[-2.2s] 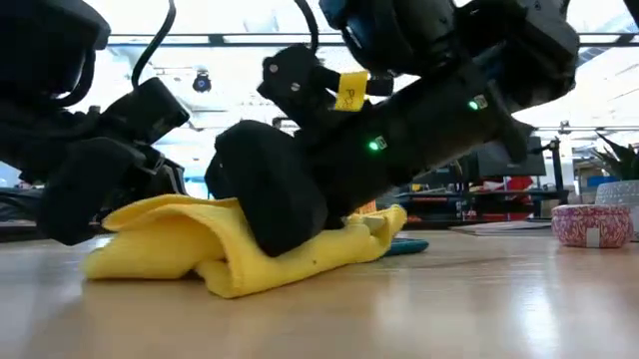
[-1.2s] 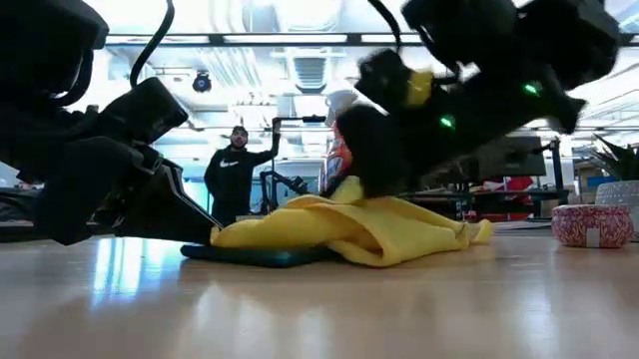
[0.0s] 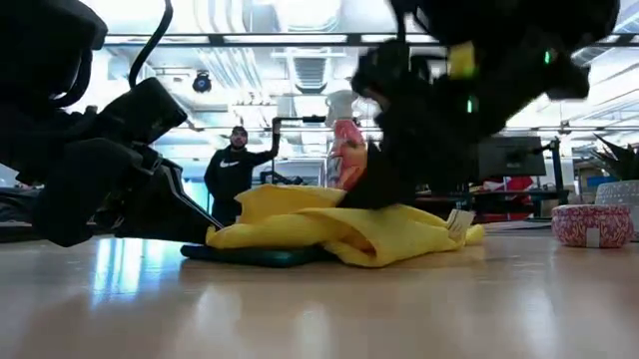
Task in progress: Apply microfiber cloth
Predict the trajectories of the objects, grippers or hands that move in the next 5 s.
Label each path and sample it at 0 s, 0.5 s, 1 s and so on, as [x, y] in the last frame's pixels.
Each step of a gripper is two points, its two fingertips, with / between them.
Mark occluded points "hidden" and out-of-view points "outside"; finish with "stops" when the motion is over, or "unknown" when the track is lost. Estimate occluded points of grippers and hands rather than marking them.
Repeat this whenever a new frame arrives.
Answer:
yellow microfiber cloth: [339, 227] [298, 217] [258, 214] [252, 215] [270, 218] [275, 215] [274, 218] [275, 218] [283, 220] [289, 221] [296, 222]
teal smartphone: [275, 251] [266, 249] [256, 248] [256, 248] [267, 245] [274, 243] [276, 243] stops
left gripper: [219, 240]/[223, 231] [213, 239]/[215, 231] [201, 234]/[204, 227] [205, 163]/[207, 157] [210, 202]/[212, 195] [203, 206]/[205, 200] [230, 216]/[233, 208] [244, 220]/[247, 212] [240, 188]/[243, 181] [254, 213]/[257, 207] [264, 239]/[268, 232]
right gripper: [332, 211]/[340, 208] [270, 215]/[276, 210] [228, 225]/[234, 220] [228, 225]/[234, 220] [228, 220]/[234, 216] [237, 196]/[244, 192] [256, 191]/[258, 185] [265, 197]/[264, 190] [266, 201]/[265, 194] [252, 215]/[252, 208] [254, 222]/[257, 216]

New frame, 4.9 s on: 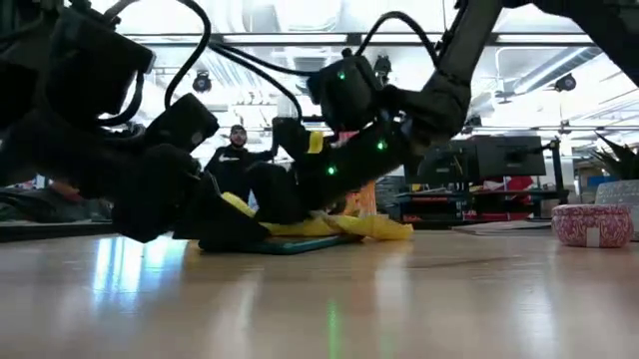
yellow microfiber cloth: [294, 221] [308, 226] [300, 226] [288, 226] [359, 223] [326, 226] [313, 225] [332, 224] [341, 226] [327, 229] [372, 225]
teal smartphone: [280, 243] [281, 244] [270, 244] [260, 244] [292, 243] [277, 245] [274, 244] [278, 243] [275, 245] [272, 245] [279, 244]
right gripper: [254, 221]/[257, 215] [257, 225]/[260, 219] [262, 228]/[266, 222] [255, 228]/[260, 223] [327, 229]/[333, 224] [278, 226]/[283, 220] [271, 226]/[276, 221] [292, 228]/[297, 223] [285, 226]/[290, 220] [277, 225]/[281, 219] [326, 227]/[330, 221]

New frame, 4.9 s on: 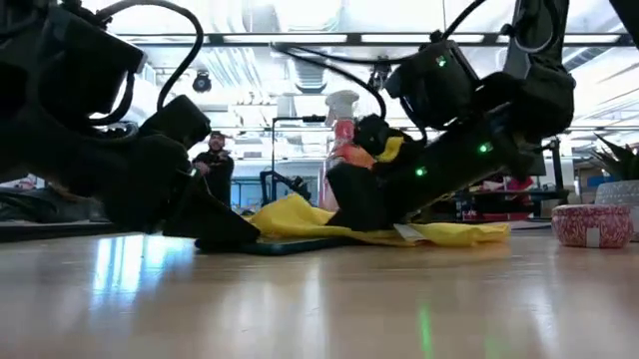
yellow microfiber cloth: [371, 225] [376, 225] [367, 226] [349, 226] [329, 227] [319, 229] [308, 227] [297, 224] [283, 228] [268, 233] [268, 233]
teal smartphone: [280, 244] [278, 244] [272, 245] [264, 245] [259, 245] [262, 245] [267, 245] [274, 244] [273, 243] [270, 243] [268, 243]
left gripper: [257, 239]/[260, 232] [255, 239]/[258, 232] [253, 240]/[256, 233] [234, 233]/[238, 227] [203, 228]/[207, 222] [193, 243]/[198, 236] [192, 248]/[197, 241] [197, 248]/[202, 241] [211, 234]/[216, 227] [229, 215]/[233, 209] [234, 222]/[239, 216]
right gripper: [324, 227]/[329, 221] [334, 227]/[338, 221] [313, 219]/[316, 213] [294, 217]/[297, 211] [281, 223]/[284, 218] [256, 226]/[259, 220] [237, 226]/[241, 221] [223, 224]/[228, 220] [229, 224]/[234, 219] [240, 224]/[245, 219] [296, 223]/[302, 218]

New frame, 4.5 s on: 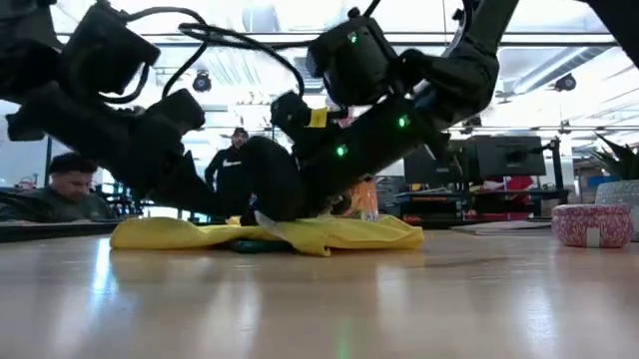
yellow microfiber cloth: [268, 233] [268, 233] [268, 233] [241, 232] [216, 229] [200, 224] [191, 229] [176, 230] [169, 231] [164, 231] [159, 231]
teal smartphone: [270, 243] [268, 243] [266, 243] [236, 244] [209, 244] [199, 244] [204, 244] stops
left gripper: [229, 215]/[233, 209] [234, 222]/[239, 216] [240, 228]/[246, 222] [223, 224]/[229, 218] [209, 221]/[215, 215] [203, 221]/[209, 216] [191, 220]/[197, 215] [173, 211]/[177, 205] [167, 212]/[171, 206] [169, 222]/[173, 216] [163, 223]/[167, 217]
right gripper: [240, 224]/[245, 219] [296, 223]/[302, 218] [352, 221]/[358, 216] [325, 222]/[331, 217] [296, 220]/[301, 214] [264, 209]/[269, 203] [266, 225]/[271, 220] [263, 229]/[268, 223] [261, 232]/[265, 226] [258, 233]/[262, 227] [254, 235]/[257, 229]

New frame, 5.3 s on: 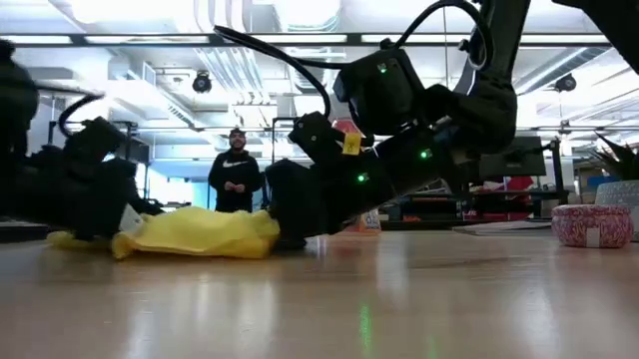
yellow microfiber cloth: [166, 232] [144, 228] [178, 228] [214, 225] [214, 224] [214, 222] [227, 223] [244, 225] [260, 227] [230, 225] [215, 226]
teal smartphone: [206, 244] [206, 244] [210, 244] [251, 240] [251, 240] [251, 240] [255, 240] [261, 240] [266, 239] [265, 240] [275, 242]
left gripper: [168, 223]/[172, 217] [125, 228]/[131, 222] [188, 225]/[192, 219] [242, 225]/[247, 219] [246, 210]/[251, 204] [251, 195]/[255, 189] [261, 201]/[265, 195] [273, 212]/[278, 206] [285, 223]/[290, 218] [250, 210]/[254, 204] [203, 194]/[207, 187]
right gripper: [251, 236]/[253, 229] [251, 236]/[253, 229] [251, 236]/[253, 229] [251, 236]/[253, 229] [251, 236]/[253, 229] [251, 236]/[253, 229] [251, 236]/[253, 229] [251, 236]/[253, 229] [251, 236]/[253, 229] [252, 236]/[253, 229] [293, 161]/[290, 155]

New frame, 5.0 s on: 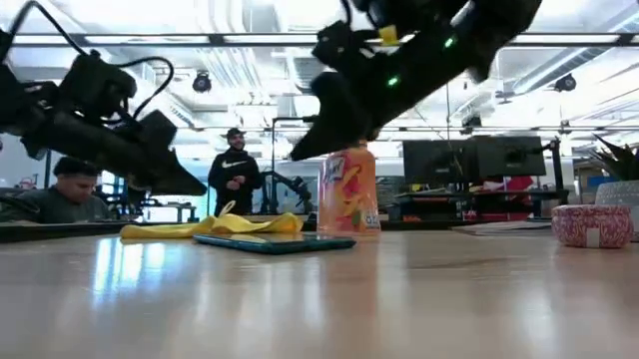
yellow microfiber cloth: [215, 226] [215, 226] [215, 226] [215, 226] [215, 226] [212, 227] [202, 228] hidden hidden hidden hidden
teal smartphone: [275, 242] [275, 242] [280, 243] [296, 244] [327, 245] stops
left gripper: [203, 194]/[207, 187] [203, 199]/[207, 192] [195, 226]/[200, 220] [215, 236]/[221, 229] [234, 233]/[242, 227] [219, 209]/[226, 204] [170, 231]/[180, 228] outside outside outside outside
right gripper: [293, 161]/[290, 155] [297, 178]/[295, 173] [332, 233]/[327, 226] [371, 200]/[365, 192] [398, 212]/[391, 204] [399, 208]/[393, 200] [395, 204]/[389, 197] [393, 205]/[387, 197] [391, 205]/[385, 197] [382, 201]/[375, 193] [372, 194]/[366, 187]

